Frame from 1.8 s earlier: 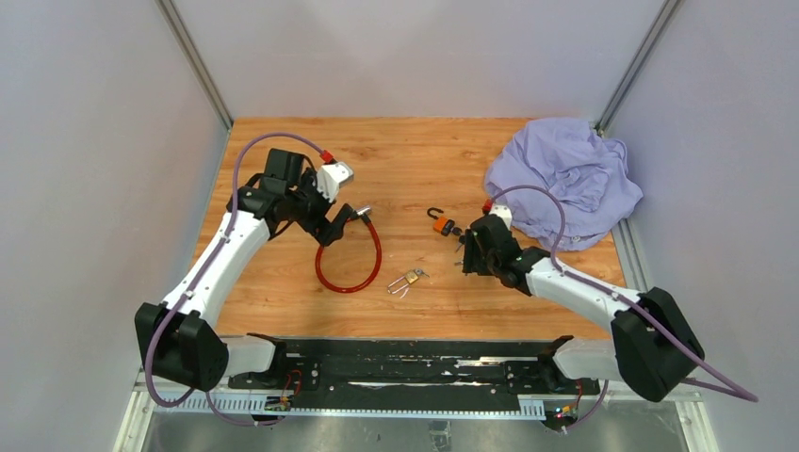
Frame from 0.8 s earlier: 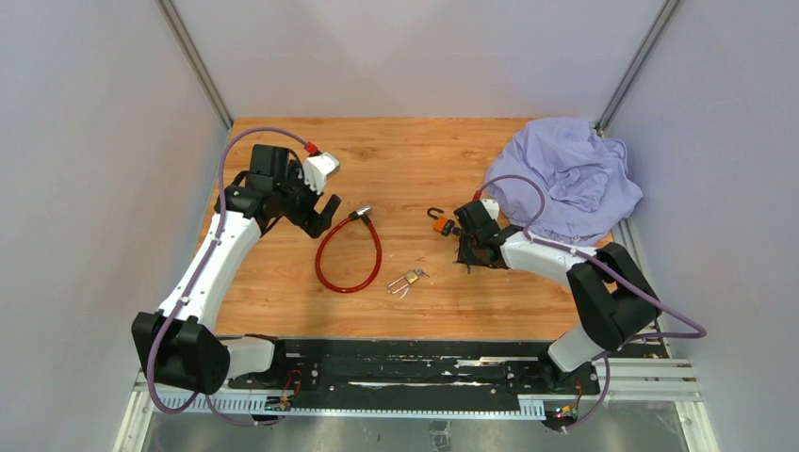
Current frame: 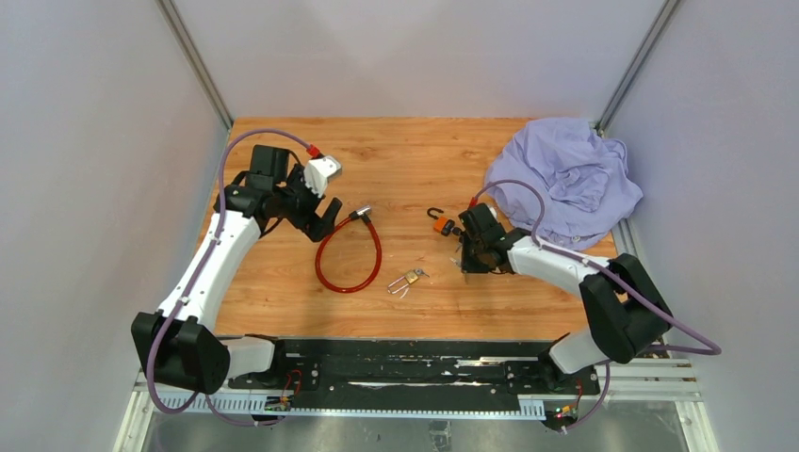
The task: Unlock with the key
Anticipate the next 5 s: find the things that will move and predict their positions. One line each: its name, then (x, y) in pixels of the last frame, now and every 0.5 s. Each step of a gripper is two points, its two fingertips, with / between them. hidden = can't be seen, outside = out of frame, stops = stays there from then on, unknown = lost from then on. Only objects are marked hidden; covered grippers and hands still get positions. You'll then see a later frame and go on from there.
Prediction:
small silver keys: (462, 268) (456, 277) (418, 255) (397, 256) (385, 256) (386, 258) (386, 260) (381, 260) (377, 260) (376, 263) (376, 267)
robot's left gripper: (310, 206)/(334, 229) (327, 217)/(345, 239) (374, 252)/(375, 276) (384, 256)/(375, 283) (383, 263)/(376, 279) (379, 271)/(379, 271) (376, 270)/(376, 270) (372, 262)/(372, 262) (373, 268)/(373, 268) (373, 270)/(373, 271) (374, 275)/(374, 275)
robot's right gripper: (465, 268)/(466, 268) (455, 272)/(455, 272) (408, 243)/(408, 243) (384, 249)/(384, 249) (381, 246)/(381, 246) (380, 246)/(381, 246) (389, 255)/(396, 250) (380, 246)/(384, 238) (378, 254)/(379, 248) (375, 259)/(375, 256) (376, 262)/(376, 262)

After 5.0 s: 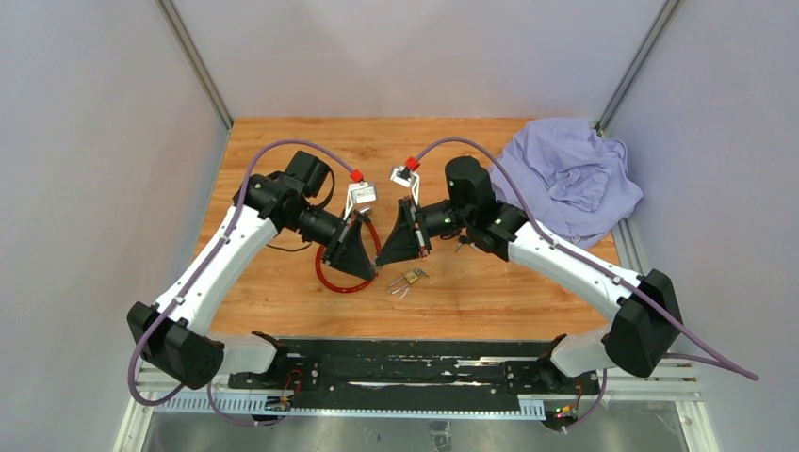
small silver keys: (376, 267) (376, 266) (375, 265) (374, 263) (374, 264) (372, 265) (374, 266) (379, 264) (406, 248) (417, 243) (419, 243)
robot's left gripper: (373, 275)/(374, 275) (372, 273)/(372, 273) (372, 272)/(372, 272) (368, 271)/(368, 271) (368, 271)/(368, 271) (368, 271)/(368, 271) (367, 272)/(367, 272) (365, 260)/(368, 273) (334, 217)/(349, 233) (341, 213)/(355, 226) (346, 215)/(353, 222)
robot's right gripper: (376, 263)/(376, 262) (376, 262)/(376, 261) (377, 262)/(377, 261) (378, 264)/(379, 260) (374, 255)/(376, 250) (371, 258)/(371, 255) (372, 259)/(372, 259) (373, 262)/(373, 261) (411, 241)/(411, 241) (418, 236)/(419, 235) (420, 237)/(420, 237)

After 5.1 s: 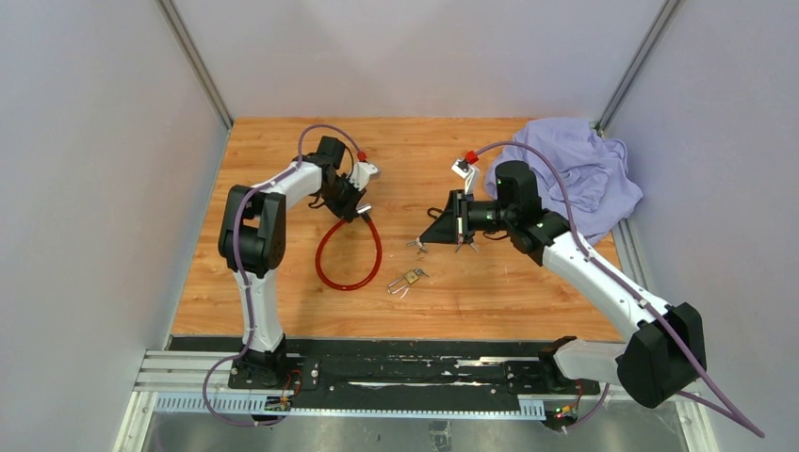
red cable lock: (348, 248) (347, 237) (355, 249) (358, 247) (358, 250) (341, 236) (338, 234) (336, 237) (335, 239) stops
small silver keys: (419, 243) (423, 230) (416, 228) (405, 231) (397, 230) (410, 230) (411, 236) (404, 242) (398, 244) (394, 240) (387, 232)
robot's left gripper: (350, 217)/(352, 219) (352, 201)/(352, 202) (353, 213)/(354, 214) (353, 213)/(353, 214) (352, 215)/(353, 217) (341, 206)/(341, 207) (338, 221)/(338, 222) (333, 224)/(333, 225) (324, 218)/(325, 219) (327, 214)/(328, 215) (332, 212)/(332, 213)
robot's right gripper: (421, 238)/(421, 237) (426, 222)/(426, 222) (424, 211)/(424, 210) (407, 228)/(407, 228) (401, 222)/(401, 221) (413, 219)/(413, 218) (418, 230)/(418, 229) (409, 232)/(410, 232) (404, 233)/(404, 233) (403, 228)/(403, 227) (396, 218)/(396, 217)

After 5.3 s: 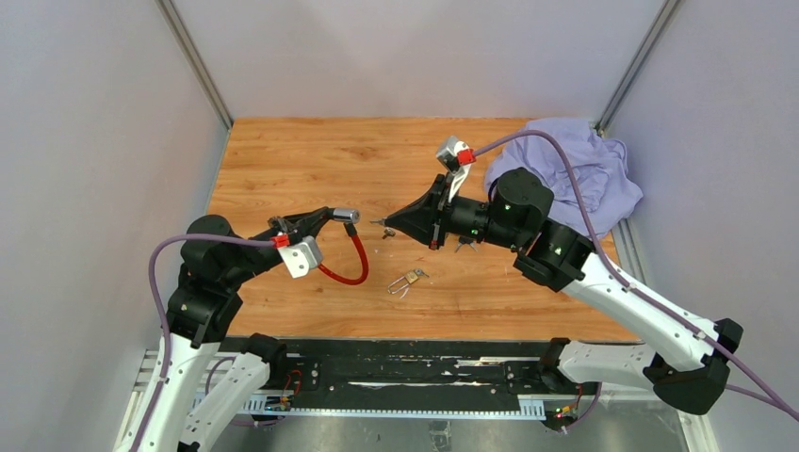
red cable lock: (337, 246) (337, 247) (337, 247) (337, 248) (337, 248) (337, 248) (333, 248) (321, 243) (313, 237) (316, 251) (315, 248)
small silver keys: (383, 227) (375, 226) (371, 225) (371, 225) (371, 225) (368, 227) (363, 228) (360, 230) (357, 238) (354, 244) (367, 231)
robot's right gripper: (385, 219)/(386, 218) (375, 217)/(375, 217) (372, 215)/(373, 215) (372, 215)/(373, 214) (372, 215)/(372, 215) (370, 218)/(371, 217) (362, 221)/(362, 220) (357, 223)/(357, 223) (356, 230)/(357, 230) (354, 237)/(354, 237) (366, 219)/(376, 227)

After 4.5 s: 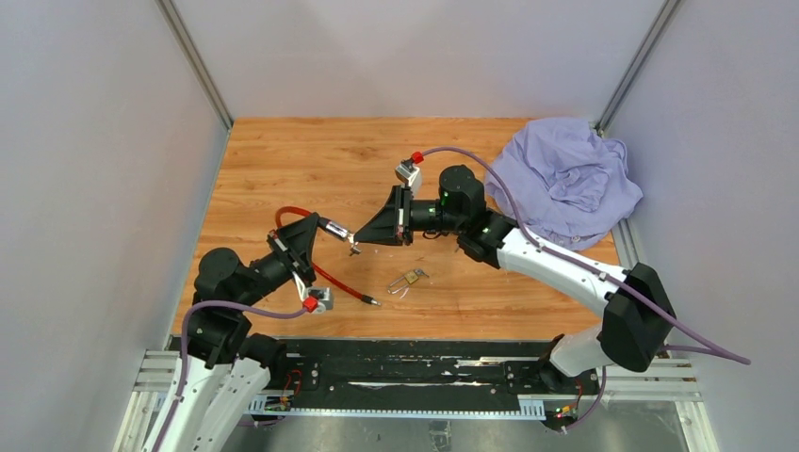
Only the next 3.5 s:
red cable lock: (316, 252) (315, 247) (315, 282) (318, 275) (318, 269) stops
small silver keys: (353, 245) (368, 230) (373, 217) (370, 205) (376, 189) stops
robot's left gripper: (321, 217)/(321, 218) (329, 207)/(330, 208) (337, 216)/(338, 217) (341, 204)/(341, 205) (330, 180)/(346, 206) (282, 187)/(311, 200) (291, 217)/(321, 226) (284, 221)/(317, 228)
robot's right gripper: (354, 237)/(354, 237) (369, 217)/(379, 224) (425, 201)/(446, 202) (440, 210)/(465, 213) (458, 216)/(487, 218) (528, 220)/(561, 227) (561, 234)/(592, 247) (533, 241)/(565, 245)

